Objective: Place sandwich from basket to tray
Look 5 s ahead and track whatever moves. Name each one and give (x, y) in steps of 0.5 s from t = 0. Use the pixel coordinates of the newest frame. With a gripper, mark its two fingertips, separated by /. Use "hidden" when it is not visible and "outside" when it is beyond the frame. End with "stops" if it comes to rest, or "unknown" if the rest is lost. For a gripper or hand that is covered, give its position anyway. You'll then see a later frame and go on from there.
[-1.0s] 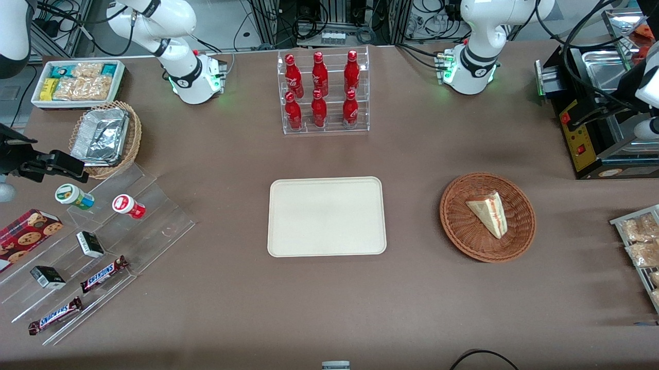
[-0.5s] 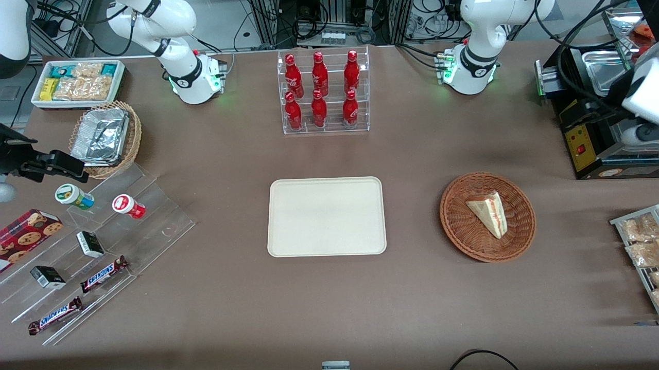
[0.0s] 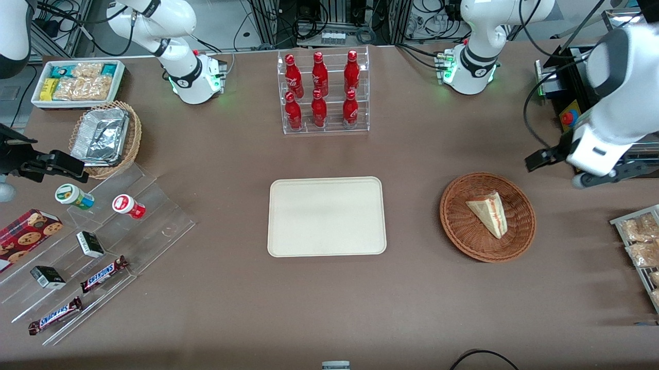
triangular sandwich: (489, 213) (489, 213) (489, 213) (489, 213) (493, 213) (495, 213) (472, 215) (401, 214) (356, 211) (352, 214) (351, 216)
right gripper: (568, 179)/(597, 174) (533, 200)/(557, 191) (507, 215)/(528, 205) (496, 218)/(515, 207) (493, 220)/(508, 210) (495, 219)/(506, 213) (466, 218)/(479, 216) (395, 218)/(408, 217) (350, 216)/(362, 216) (346, 219)/(358, 219) (344, 221)/(358, 221)

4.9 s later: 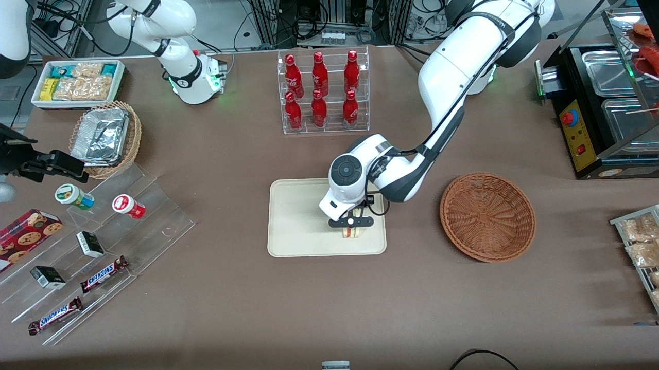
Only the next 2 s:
right gripper: (345, 221)/(357, 221) (341, 221)/(362, 221) (348, 224)/(371, 221) (411, 233)/(437, 230) (458, 240)/(485, 236)

